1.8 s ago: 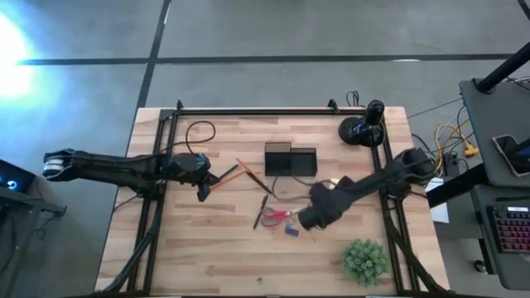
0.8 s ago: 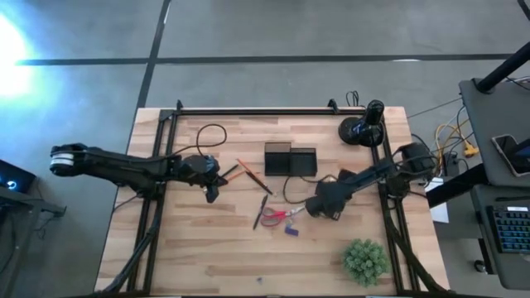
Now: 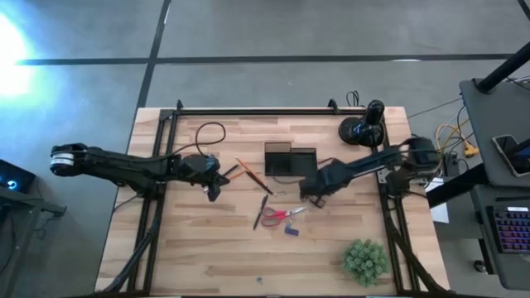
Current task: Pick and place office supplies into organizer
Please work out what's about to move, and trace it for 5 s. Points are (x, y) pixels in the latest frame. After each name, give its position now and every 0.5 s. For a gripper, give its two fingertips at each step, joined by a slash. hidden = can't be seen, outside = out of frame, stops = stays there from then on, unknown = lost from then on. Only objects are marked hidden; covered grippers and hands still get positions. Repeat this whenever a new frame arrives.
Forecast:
robot's right gripper: (326, 185)/(326, 184) (310, 169)/(310, 168) (302, 156)/(302, 156) (303, 162)/(303, 161) (309, 174)/(308, 163) (291, 200)/(285, 190) (288, 193)/(283, 185) (286, 192)/(283, 187) (286, 195)/(282, 188) (286, 196)/(282, 190) (282, 182)/(281, 181)

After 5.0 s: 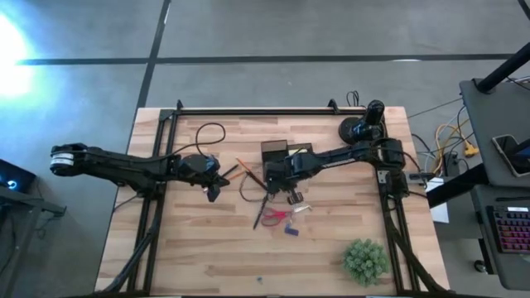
robot's left gripper: (230, 182)/(230, 182) (230, 182)/(230, 182) (230, 182)/(230, 182) (230, 182)/(230, 182) (230, 206)/(230, 206) (254, 247)/(254, 247) (261, 275)/(252, 284) (263, 280)/(254, 286) (266, 279)/(259, 284) (264, 279)/(258, 283) (265, 274)/(263, 276)
robot's right gripper: (282, 182)/(281, 181) (280, 162)/(281, 160) (277, 162)/(279, 158) (290, 202)/(289, 192) (296, 225)/(301, 218) (333, 219)/(341, 213) (343, 226)/(353, 220) (345, 228)/(355, 222) stops

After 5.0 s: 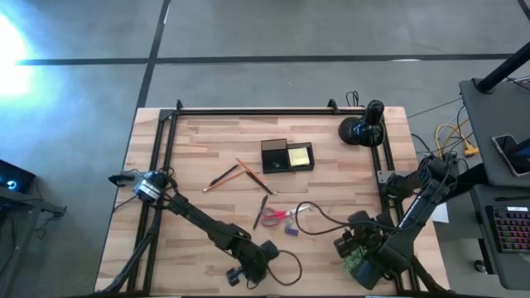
robot's left gripper: (265, 274)/(263, 276) (280, 194)/(279, 197) (266, 157)/(266, 159) (270, 164)/(270, 166) (270, 158)/(271, 163) (250, 179)/(248, 187) (243, 196)/(243, 202) (245, 197)/(245, 204) (250, 194)/(250, 200) stops
robot's right gripper: (346, 229)/(356, 223) (344, 225)/(354, 221) (340, 210)/(352, 207) (341, 203)/(352, 201) (340, 203)/(351, 201) (335, 212)/(345, 207) (320, 214)/(326, 205) (323, 211)/(319, 201) (315, 213)/(310, 204) (315, 215)/(310, 206) (314, 214)/(310, 209)

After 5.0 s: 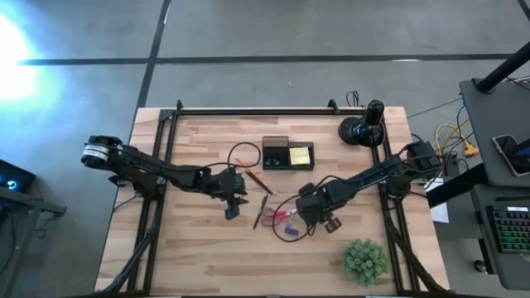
robot's left gripper: (248, 194)/(249, 201) (248, 194)/(249, 201) (249, 194)/(251, 200) (249, 199)/(251, 204) (249, 200)/(251, 205) (252, 201)/(253, 206) (253, 200)/(255, 205) (253, 201)/(254, 206) (252, 201)/(254, 206) (244, 197)/(246, 202) (241, 174)/(242, 180)
robot's right gripper: (314, 214)/(310, 209) (313, 212)/(311, 209) (301, 214)/(304, 206) (316, 208)/(323, 201) (311, 208)/(318, 202) (310, 207)/(316, 201) (312, 204)/(315, 202) (313, 207)/(317, 203) (314, 206)/(317, 204) (288, 184)/(291, 183) (280, 164)/(282, 164)

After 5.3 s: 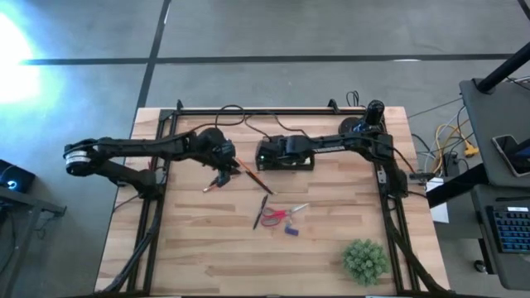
robot's right gripper: (273, 162)/(276, 161) (271, 168)/(279, 163) (281, 193)/(278, 185) (278, 199)/(273, 192) (277, 196)/(272, 190) (278, 195)/(275, 192) (273, 184)/(272, 182) (278, 165)/(279, 163) (277, 156)/(279, 154) (276, 153)/(282, 151) (288, 191)/(288, 181)

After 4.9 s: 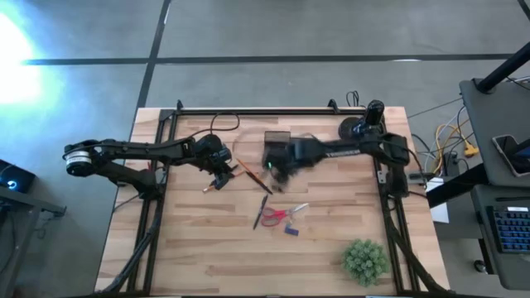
robot's right gripper: (279, 177)/(283, 168) (294, 217)/(296, 208) (291, 223)/(293, 215) (292, 220)/(294, 214) (292, 219)/(294, 213) (291, 219)/(292, 213) (290, 217)/(291, 213) (294, 216)/(294, 214) (285, 172)/(286, 170) (282, 158)/(284, 157) (282, 167)/(288, 159)

